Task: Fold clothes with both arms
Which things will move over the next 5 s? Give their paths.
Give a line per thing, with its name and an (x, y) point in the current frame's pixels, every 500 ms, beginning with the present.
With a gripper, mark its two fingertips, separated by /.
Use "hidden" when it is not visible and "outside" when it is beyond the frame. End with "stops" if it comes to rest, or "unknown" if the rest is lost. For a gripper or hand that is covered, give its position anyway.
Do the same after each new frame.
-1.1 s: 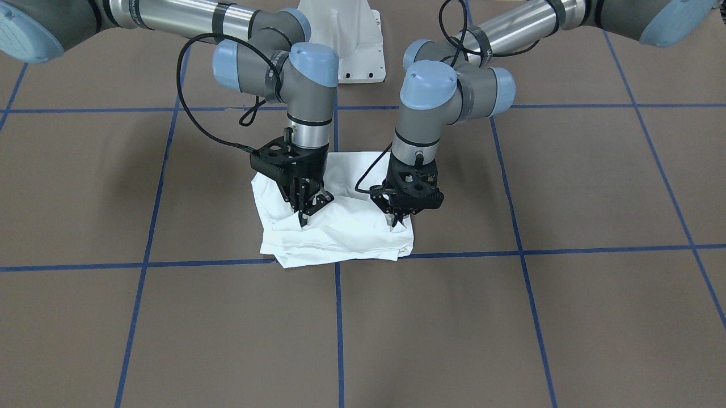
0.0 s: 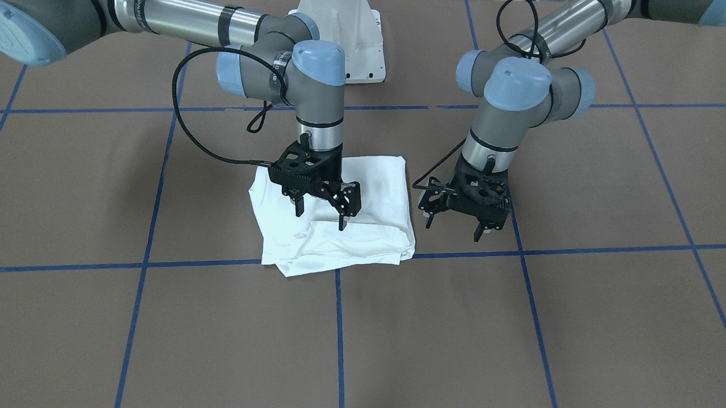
robot's left gripper: (471, 238)/(427, 226) (483, 239)/(439, 226) (483, 239)/(439, 226) (481, 238)/(437, 226) (444, 220)/(403, 211) (415, 213)/(377, 206) (419, 260)/(379, 260) (520, 345)/(472, 348) (527, 332)/(476, 328) (593, 266)/(540, 251) outside/(676, 188)
robot's right gripper: (340, 229)/(300, 217) (351, 212)/(312, 204) (315, 254)/(275, 244) (255, 325)/(210, 313) (274, 313)/(226, 306) (272, 300)/(223, 294) (266, 300)/(218, 293) (262, 300)/(214, 293) (260, 288)/(210, 284) (151, 242)/(92, 246) outside

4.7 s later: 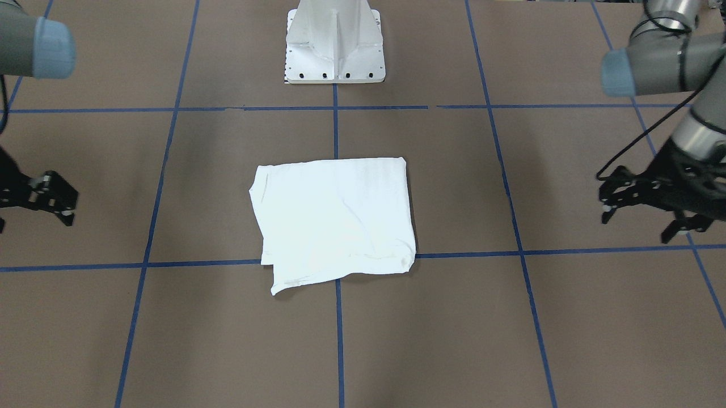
robot's left gripper: (659, 239)/(605, 221) outside outside outside outside outside outside outside outside outside outside
robot's right gripper: (70, 221)/(7, 228) outside outside outside outside outside outside outside outside outside outside

